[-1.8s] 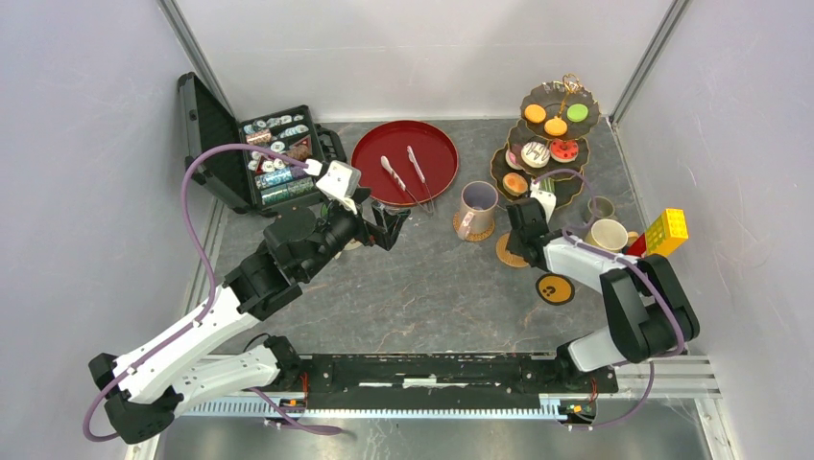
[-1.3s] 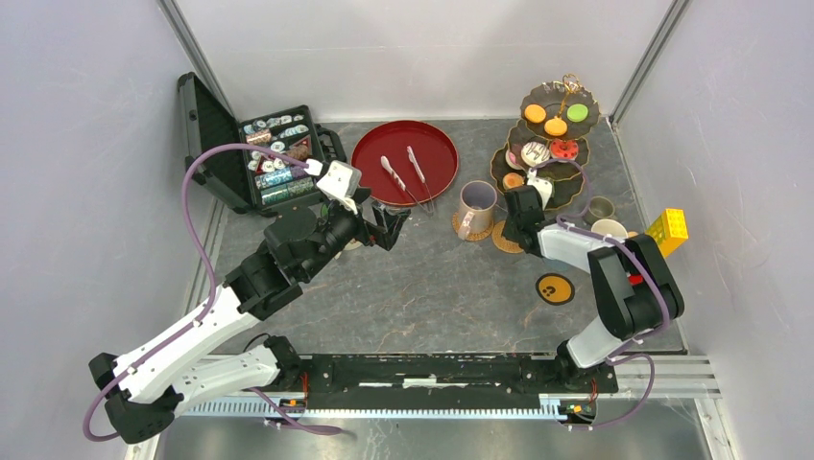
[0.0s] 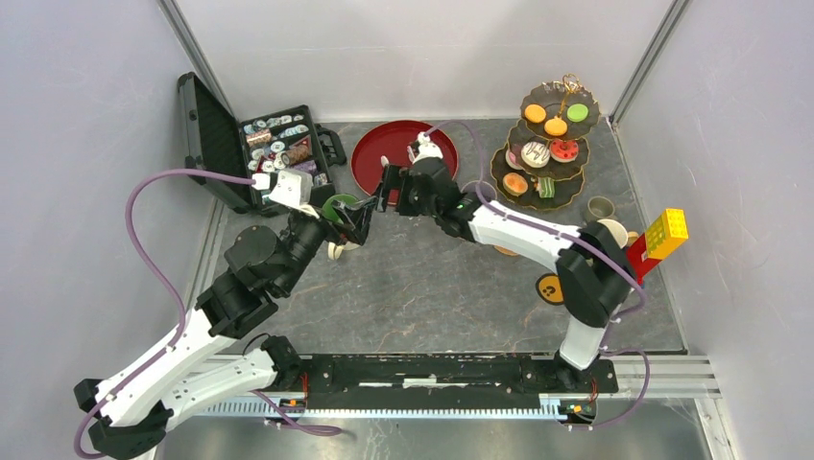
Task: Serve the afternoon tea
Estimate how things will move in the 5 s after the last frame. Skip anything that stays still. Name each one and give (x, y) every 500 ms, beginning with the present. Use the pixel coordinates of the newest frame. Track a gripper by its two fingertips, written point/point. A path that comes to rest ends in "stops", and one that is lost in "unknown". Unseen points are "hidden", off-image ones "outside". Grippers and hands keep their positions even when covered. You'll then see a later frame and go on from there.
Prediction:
cream mug with green interior: (343, 224) (343, 224) (344, 224) (351, 231) (370, 249) (409, 269) (471, 275) (521, 249) (526, 231) (519, 224) (519, 224)
robot's right gripper: (372, 199)/(402, 201) (352, 212)/(383, 215) (355, 210)/(374, 210) (366, 213)/(370, 212) (389, 229)/(389, 229) (425, 257)/(425, 257) (496, 271)/(496, 271) (549, 241)/(549, 241) (550, 221)/(550, 221) (541, 214)/(541, 214) (538, 214)/(541, 214)

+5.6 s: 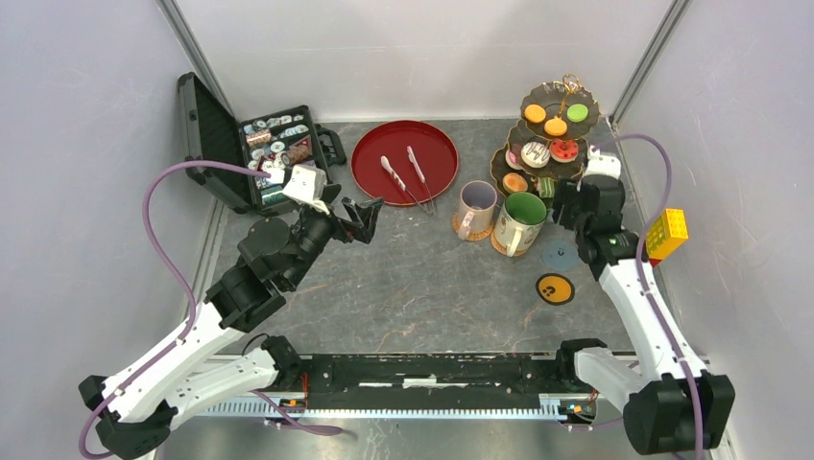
robot's right gripper: (557, 205)/(585, 210) (548, 244)/(576, 252) (537, 201)/(564, 209) (539, 213)/(542, 214) (542, 216)/(543, 216) (539, 216)/(540, 216) (536, 218)/(539, 219) (547, 202)/(579, 209) (574, 256)/(577, 256) (576, 262)/(576, 262) (573, 265)/(573, 265)

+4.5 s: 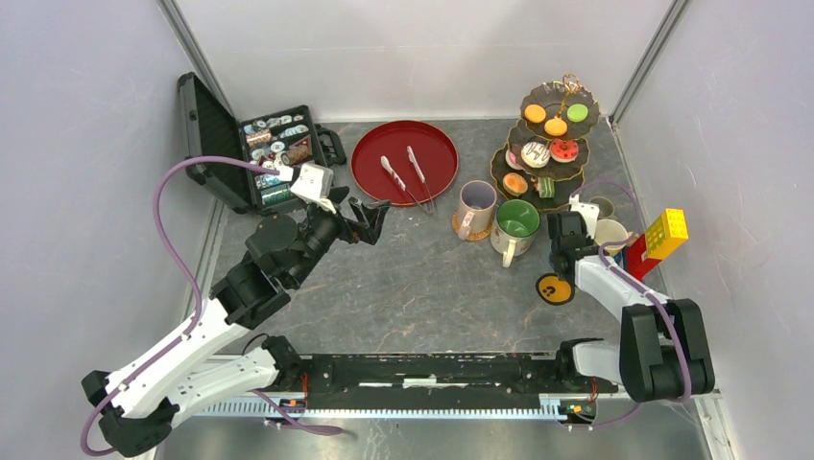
yellow mug: (605, 240) (605, 240) (605, 240) hidden (602, 244) (602, 247) (576, 236) (560, 234) stops
robot's right gripper: (576, 262)/(576, 262) (572, 264)/(572, 264) (565, 251)/(569, 252) (579, 210)/(610, 215) (591, 227)/(598, 228) (590, 233)/(591, 233) (568, 218)/(569, 218) (548, 221)/(549, 221) (548, 226)/(549, 226) (554, 215)/(581, 217) (551, 268)/(587, 279)

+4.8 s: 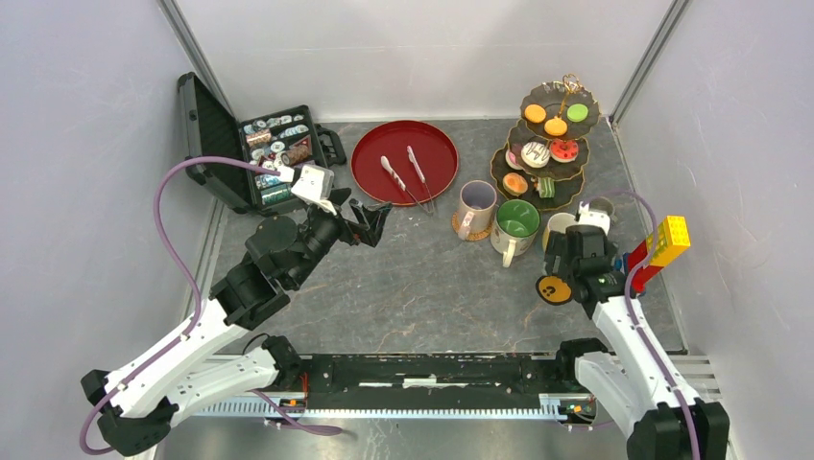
robot's right gripper: (552, 262)/(589, 270) (549, 273)/(581, 289) (533, 269)/(562, 283) (573, 199)/(609, 213) (590, 189)/(611, 196) (584, 199)/(598, 203) (587, 207)/(591, 208) (598, 202)/(598, 202) (589, 177)/(589, 177) (548, 252)/(548, 252) (535, 284)/(535, 284)

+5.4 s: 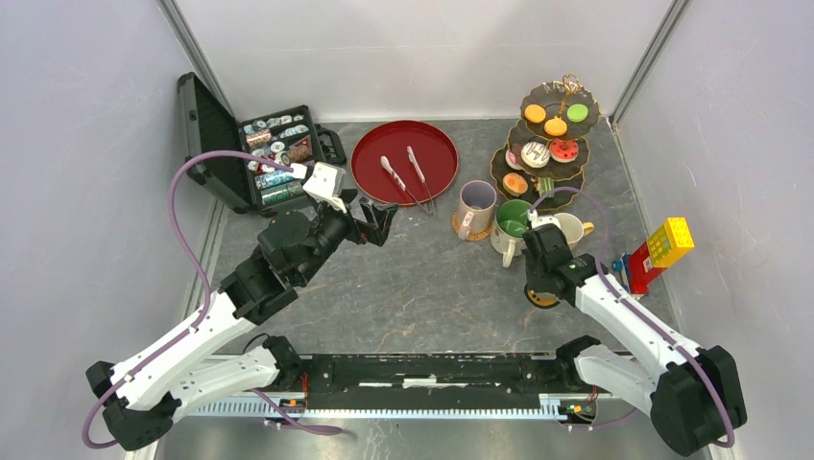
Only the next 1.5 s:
robot's left gripper: (357, 191)/(395, 204) (358, 191)/(396, 203) (329, 167)/(371, 178) (223, 141)/(271, 150)
robot's right gripper: (535, 282)/(535, 282) (525, 277)/(547, 275) (534, 184)/(581, 174) (580, 181)/(637, 170)

